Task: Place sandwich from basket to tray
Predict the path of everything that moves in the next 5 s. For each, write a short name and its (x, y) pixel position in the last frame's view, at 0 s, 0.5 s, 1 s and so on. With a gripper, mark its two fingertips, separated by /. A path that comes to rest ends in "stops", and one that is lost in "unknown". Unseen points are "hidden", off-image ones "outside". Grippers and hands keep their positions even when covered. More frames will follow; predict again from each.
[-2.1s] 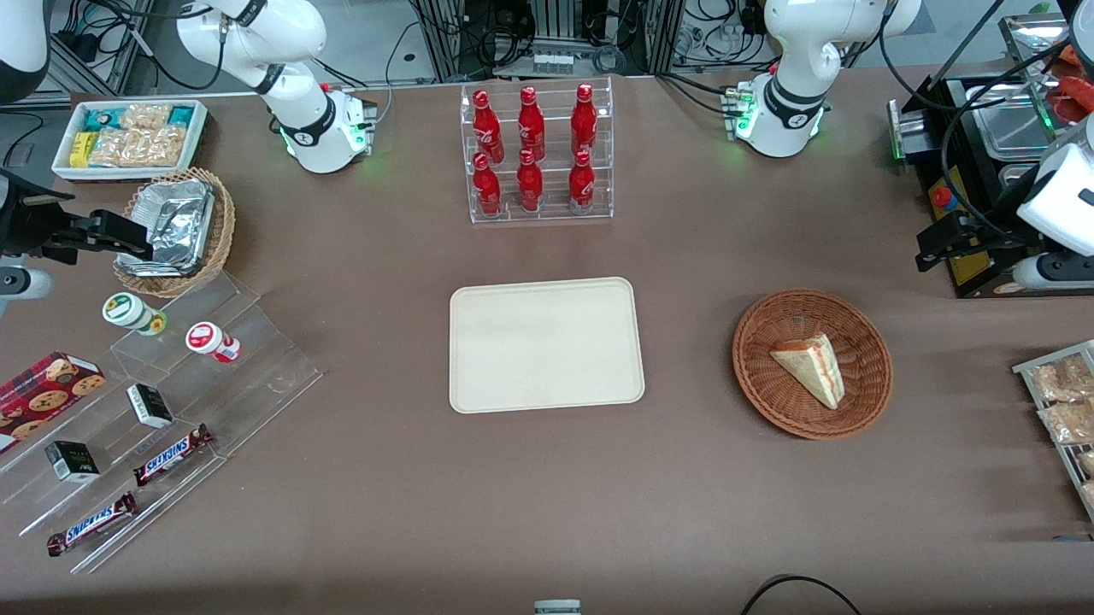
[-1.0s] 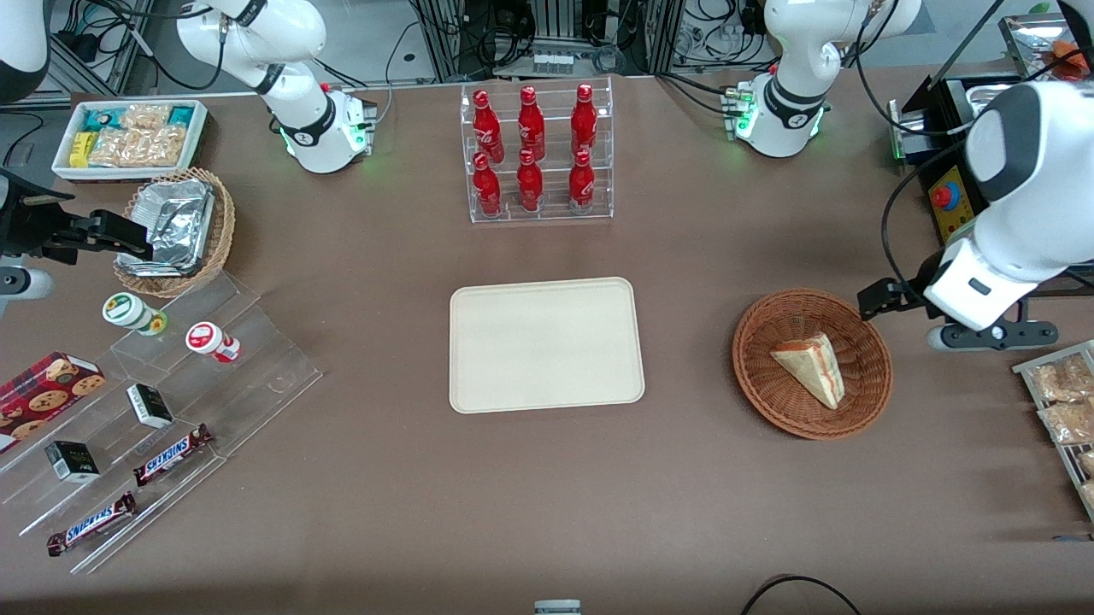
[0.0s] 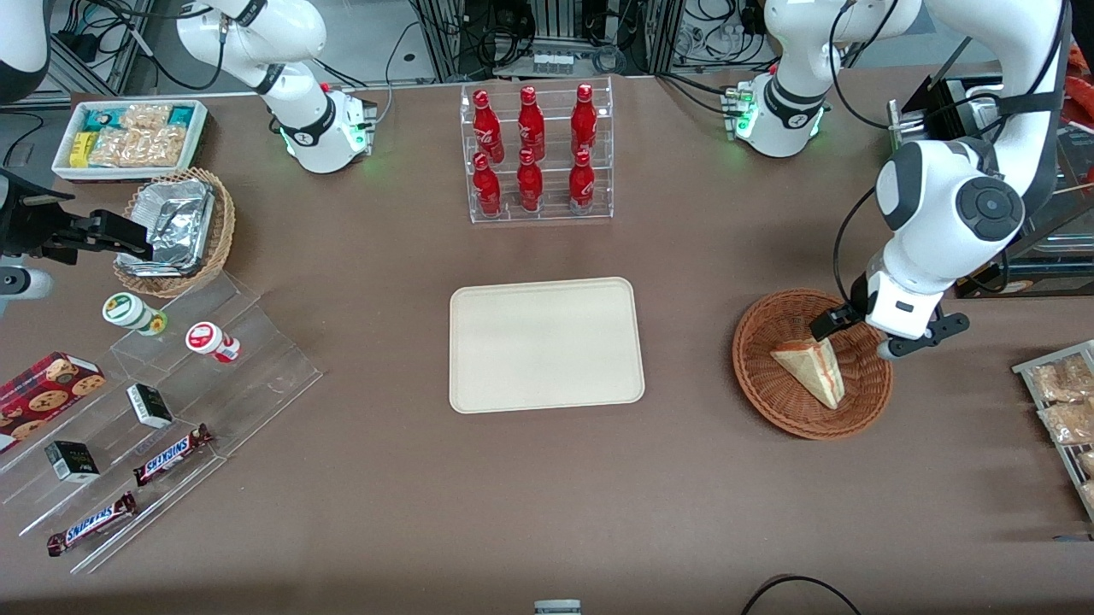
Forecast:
triangular sandwich: (814, 367) (814, 367) (814, 367) (814, 367) (814, 368) (814, 370) (806, 377) (741, 371) (667, 364) (606, 357) (586, 350)
gripper: (818, 336)/(862, 317) (809, 343)/(850, 324) (802, 354)/(842, 335) (798, 361)/(837, 341) (797, 362)/(834, 344) (805, 360)/(819, 352) (804, 361)/(810, 359) (750, 341)/(757, 338) (646, 330)/(654, 327) (587, 325)/(594, 323) (557, 320)/(565, 319)

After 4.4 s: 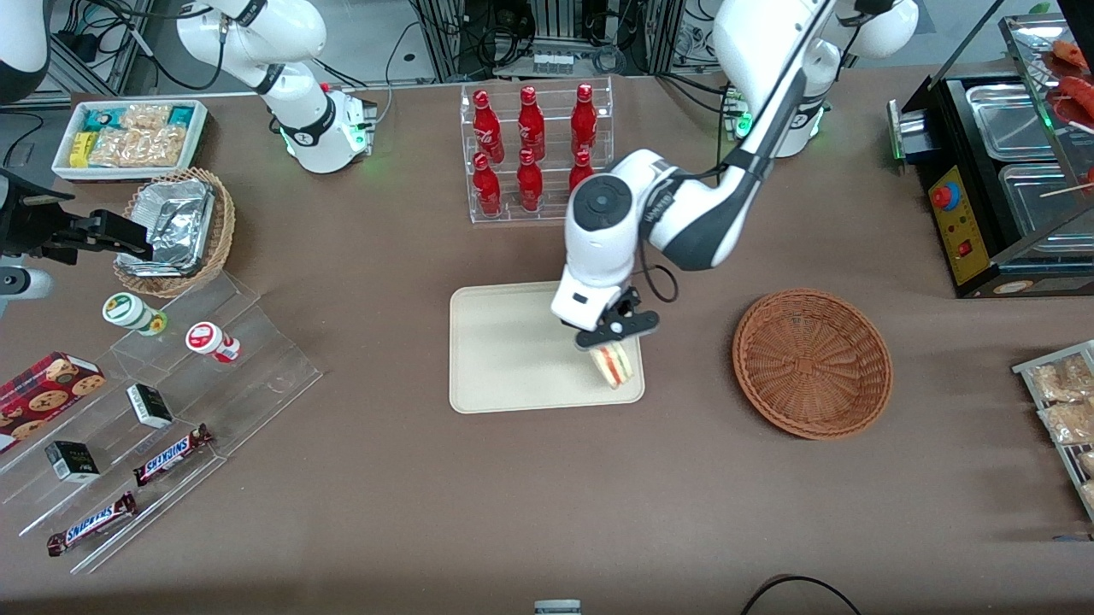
triangular sandwich: (610, 359) (590, 352) (571, 345) (555, 337) (549, 330) stops
gripper: (596, 330)/(603, 327) (565, 328)/(573, 326) (550, 310)/(557, 310) (551, 312)/(558, 312) (542, 308)/(553, 308) (522, 310)/(563, 309) (555, 318)/(606, 306) (675, 303)/(732, 288) (784, 287)/(846, 276) (839, 279)/(901, 269) (875, 271)/(939, 261)

